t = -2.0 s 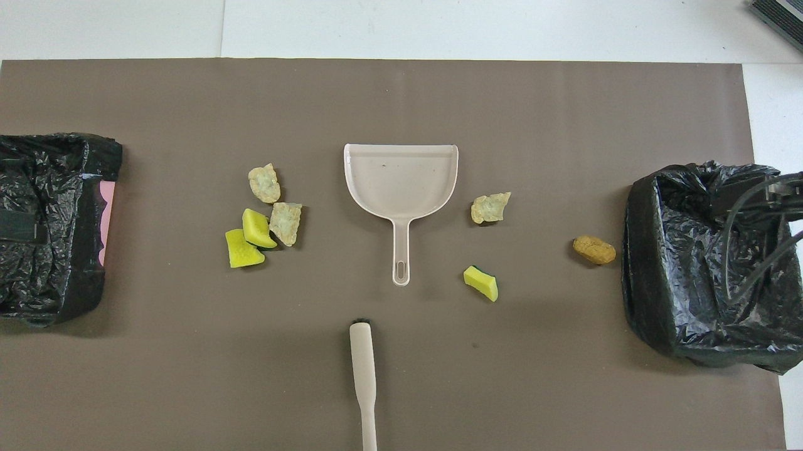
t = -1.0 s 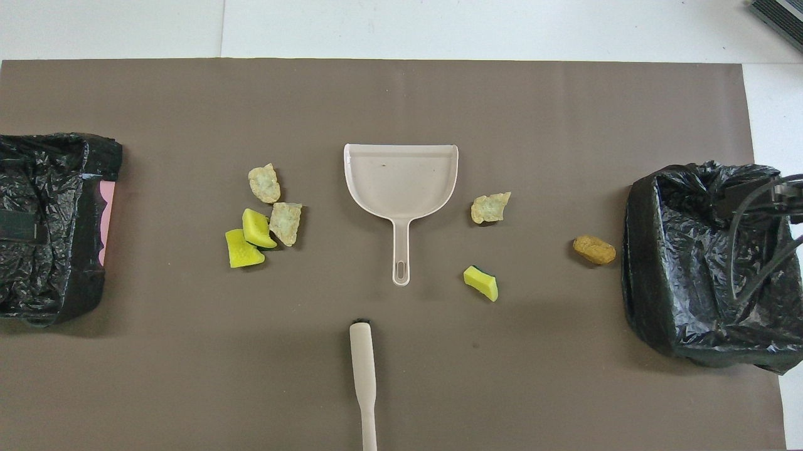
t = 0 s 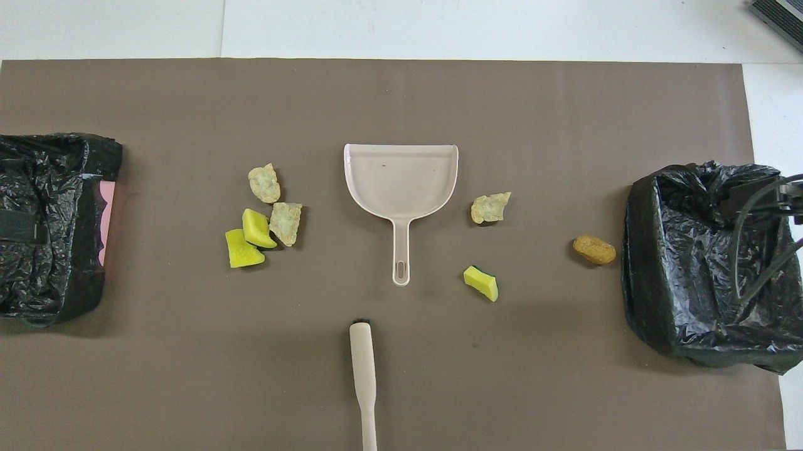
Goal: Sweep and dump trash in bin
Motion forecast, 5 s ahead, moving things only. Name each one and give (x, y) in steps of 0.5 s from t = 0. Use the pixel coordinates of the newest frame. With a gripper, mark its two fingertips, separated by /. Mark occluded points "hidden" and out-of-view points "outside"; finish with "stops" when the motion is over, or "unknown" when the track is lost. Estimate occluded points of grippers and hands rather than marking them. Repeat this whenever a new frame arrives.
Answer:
robot's right gripper: (795, 218)/(727, 212) (794, 219)/(727, 213) (789, 219)/(722, 214) (738, 216)/(674, 213) (645, 208)/(587, 204) (570, 217)/(514, 211) (512, 239)/(459, 234) (450, 247)/(402, 241) (419, 252)/(390, 248) (410, 245)/(394, 244) (436, 240)/(420, 245)

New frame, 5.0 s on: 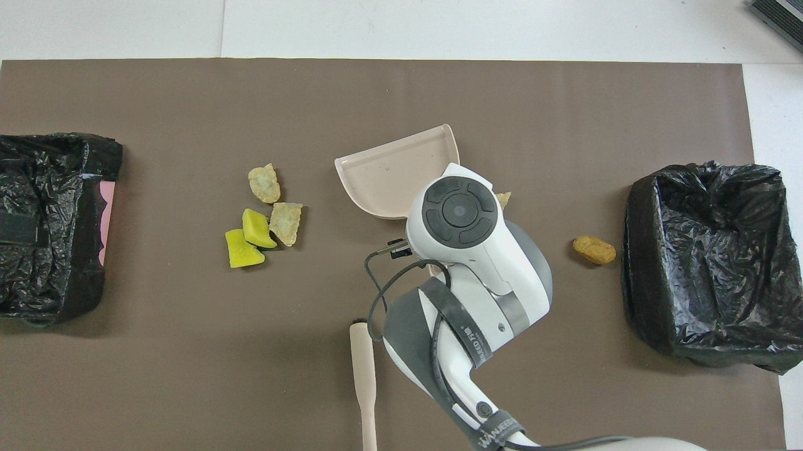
beige dustpan: (403, 182) (404, 189) (407, 198) (424, 215) (430, 217) (433, 218) (433, 219) (433, 221) (432, 223) (429, 224) (420, 231)
beige hand brush: (365, 393) (365, 393) (365, 393) (365, 393) (365, 393) (365, 393) (365, 393) (373, 393) (370, 391) (319, 347) (266, 299)
robot's left gripper: (38, 238)/outside (49, 240)/outside (177, 309)/(105, 312) (286, 359)/(224, 359) (353, 389)/(298, 391) (390, 427)/(341, 426) (396, 442)/(349, 440) (381, 442)/(367, 442) (371, 438)/(357, 439) (331, 395)/(316, 397) (257, 332)/(242, 333)
robot's right gripper: (434, 241)/(418, 245) (466, 220)/(455, 233) (481, 217)/(477, 233) (495, 211)/(494, 227) (501, 211)/(500, 227) (502, 213)/(501, 229) (502, 214)/(500, 230) (501, 216)/(500, 232) (500, 217)/(499, 233) (498, 218)/(497, 234) (482, 225)/(482, 241)

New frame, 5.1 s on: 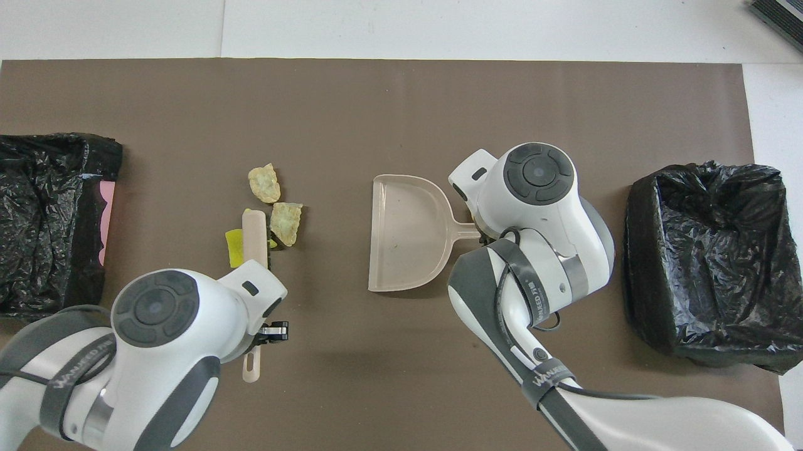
beige dustpan: (418, 233) (404, 250) (400, 252) stops
beige hand brush: (253, 288) (180, 241) (203, 242) (238, 250) (291, 269) (344, 287) (332, 257) (253, 214) (205, 192) (231, 203) (278, 250)
rounded pale scrap: (263, 183) (263, 183) (263, 183) (265, 183) (273, 185) (281, 187) (281, 187) (281, 187) (281, 187) (282, 187) (321, 221)
angular pale scrap: (286, 223) (286, 223) (287, 223) (296, 224) (338, 230) (380, 236) stops
curved yellow sponge piece: (257, 229) (257, 229) (259, 230) (274, 236) (328, 256) (382, 277) (394, 277) stops
wedge-shaped yellow sponge piece: (242, 249) (242, 249) (245, 250) (266, 256) (313, 270) (361, 284) stops
robot's left gripper: (238, 321)/(223, 322) (182, 285)/(167, 286) (213, 286)/(199, 286) (268, 299)/(255, 299) (322, 321)/(308, 321) (353, 331)/(340, 330) (342, 298)/(328, 300) (239, 249)/(224, 250) (195, 237)/(180, 233) (232, 251)/(219, 248) (272, 300)/(260, 294)
robot's right gripper: (478, 228)/(478, 244) (469, 238)/(469, 254) stops

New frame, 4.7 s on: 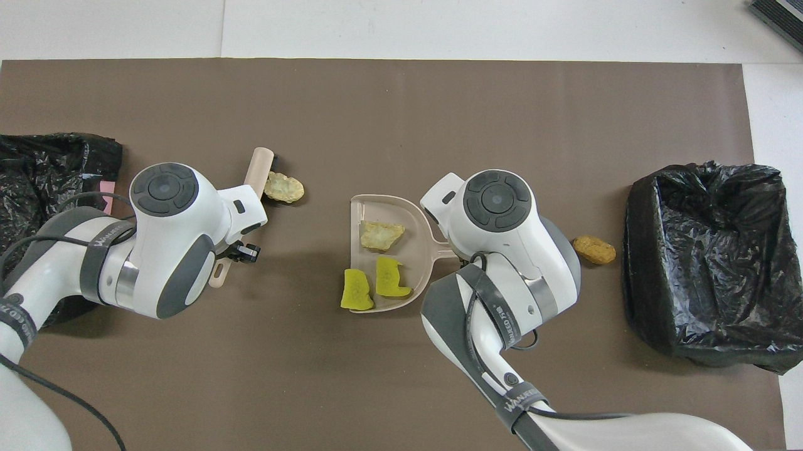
beige dustpan: (398, 253) (398, 253) (398, 253) (398, 253) (412, 245) (425, 237) (476, 229) (535, 220) (609, 217) (748, 247) (789, 265)
beige hand brush: (245, 212) (311, 288) (333, 304) (345, 304) (333, 318) (321, 333) (333, 341) (350, 348) (365, 355) stops
rounded pale scrap: (284, 188) (357, 254) (374, 257) (379, 254) (392, 246) (405, 237) (453, 229) (510, 221) (581, 218) (718, 246) (752, 263)
angular pale scrap: (380, 234) (383, 233) (384, 232) (384, 229) (398, 221) (413, 212) (461, 203) (518, 194) (589, 190) (723, 217) (757, 234)
curved yellow sponge piece: (390, 278) (393, 278) (399, 281) (402, 279) (415, 271) (429, 263) (479, 256) (538, 248) (611, 246) (752, 275) (792, 289)
wedge-shaped yellow sponge piece: (356, 289) (362, 291) (370, 288) (376, 282) (387, 273) (399, 264) (449, 255) (508, 247) (581, 244) (719, 275) (755, 293)
robot's left gripper: (248, 271)/(235, 266) (296, 327)/(284, 321) (342, 350)/(328, 348) (350, 341)/(336, 340) (324, 338)/(309, 339) (315, 374)/(299, 375) (357, 399)/(342, 400) (371, 398)/(358, 399) (377, 396)/(363, 398) (382, 385)/(349, 392) (356, 331)/(310, 347)
robot's right gripper: (464, 242)/(464, 258) (464, 242)/(464, 258) (465, 242)/(465, 258) (465, 242)/(465, 258) (472, 236)/(472, 252) (495, 227)/(495, 244) (531, 212)/(531, 229) (616, 204)/(617, 221) (741, 212)/(742, 231) outside outside

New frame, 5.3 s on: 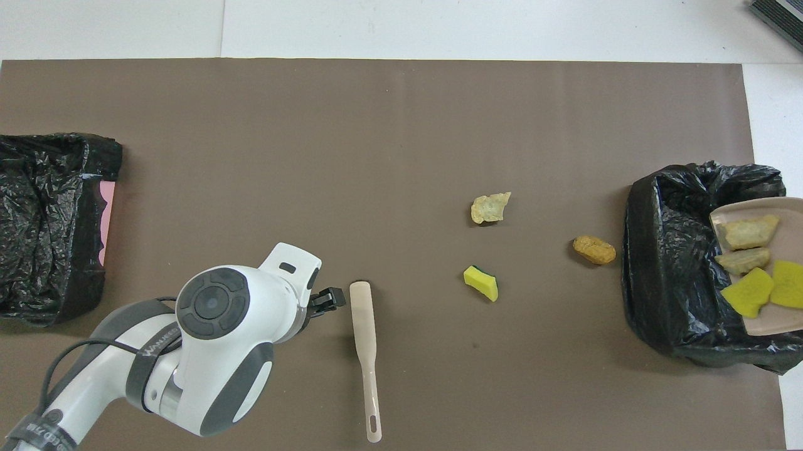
beige dustpan: (790, 264) (802, 270) (802, 257) (802, 256) (756, 233) (710, 210) (637, 191) (545, 170) (476, 169) (412, 175) (388, 185)
rounded pale scrap: (743, 261) (714, 295) (713, 299) (713, 298) (713, 298) (713, 298) hidden (713, 298) stops
angular pale scrap: (749, 232) (736, 241) (724, 243) (737, 239) hidden hidden hidden hidden hidden (743, 238) (743, 238)
curved yellow sponge piece: (789, 286) (794, 287) (768, 275) (758, 284) (758, 288) (758, 288) hidden (758, 288) stops
robot's left gripper: (332, 304)/(285, 322) (267, 284)/(218, 299) (201, 272)/(150, 280) (137, 253)/(76, 258) (93, 241)/(22, 243) (70, 251)/outside stops
robot's right gripper: outside outside outside outside outside (791, 209)/(784, 229) (672, 221)/(658, 234) (556, 216)/(539, 222) (482, 219)/(465, 222) (413, 236)/(397, 236) (396, 244)/(380, 243)

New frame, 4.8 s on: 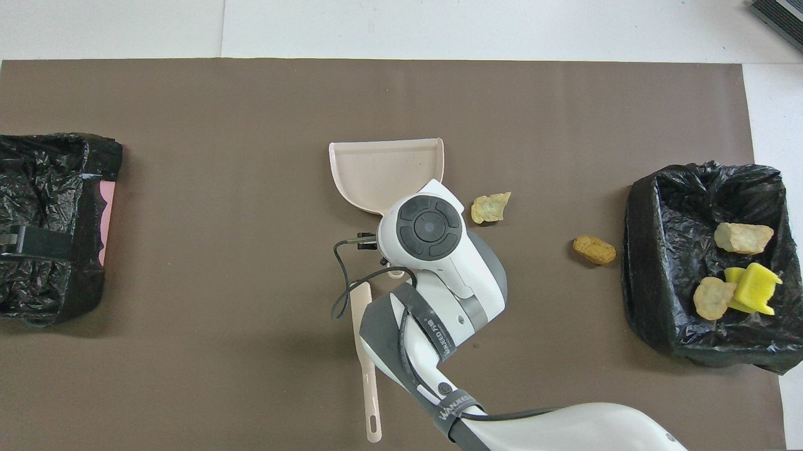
beige hand brush: (365, 355) (365, 355) (365, 355) (365, 355) (365, 355) (365, 355) (365, 355) (365, 355) (369, 355) (384, 352) (476, 304)
robot's left gripper: (69, 252)/outside (69, 252)/outside (69, 252)/outside (69, 252)/outside (69, 252)/outside (70, 253)/outside (86, 235)/(11, 233) (182, 194)/(119, 195) (243, 170)/(185, 175) (277, 167)/(222, 173) (296, 173)/(242, 179)
robot's right gripper: (399, 242)/(383, 242) (404, 244)/(372, 243) (414, 248)/(366, 246) (432, 265)/(379, 266) (404, 329)/(351, 333) (395, 376)/(350, 381) (388, 392)/(358, 395) (380, 399)/(355, 401) (376, 401)/(363, 402) (405, 394)/(390, 393) (478, 353)/(464, 349)

